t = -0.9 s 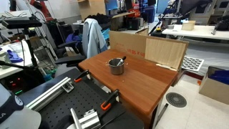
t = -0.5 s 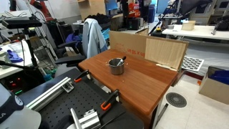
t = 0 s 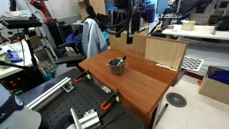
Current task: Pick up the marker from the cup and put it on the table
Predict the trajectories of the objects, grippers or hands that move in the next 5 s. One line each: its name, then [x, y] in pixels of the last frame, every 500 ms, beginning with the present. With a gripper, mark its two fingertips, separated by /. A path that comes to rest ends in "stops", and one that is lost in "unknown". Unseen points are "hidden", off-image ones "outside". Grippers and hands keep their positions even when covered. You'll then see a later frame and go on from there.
black and white marker: [120, 63] [120, 63] [120, 63] [120, 63] [121, 64] [121, 62] [120, 57] [111, 53] [105, 51] [105, 56] [104, 60]
gripper: [130, 44]/[119, 38] [123, 58]/[115, 53] [127, 60]/[119, 56] [126, 61]/[120, 57] [127, 61]/[125, 60] [127, 60]/[125, 59] [127, 50]/[126, 49] [120, 40]/[118, 39] [112, 47]/[111, 45] [110, 53]/[110, 52] [111, 58]/[110, 58]

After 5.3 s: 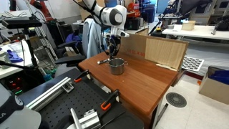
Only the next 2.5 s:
gripper: [112, 60]/[112, 59] [115, 60]/[112, 59] [116, 59]/[111, 56] [117, 49]/[112, 47] [111, 41]/[105, 38] [111, 41]/[105, 39]

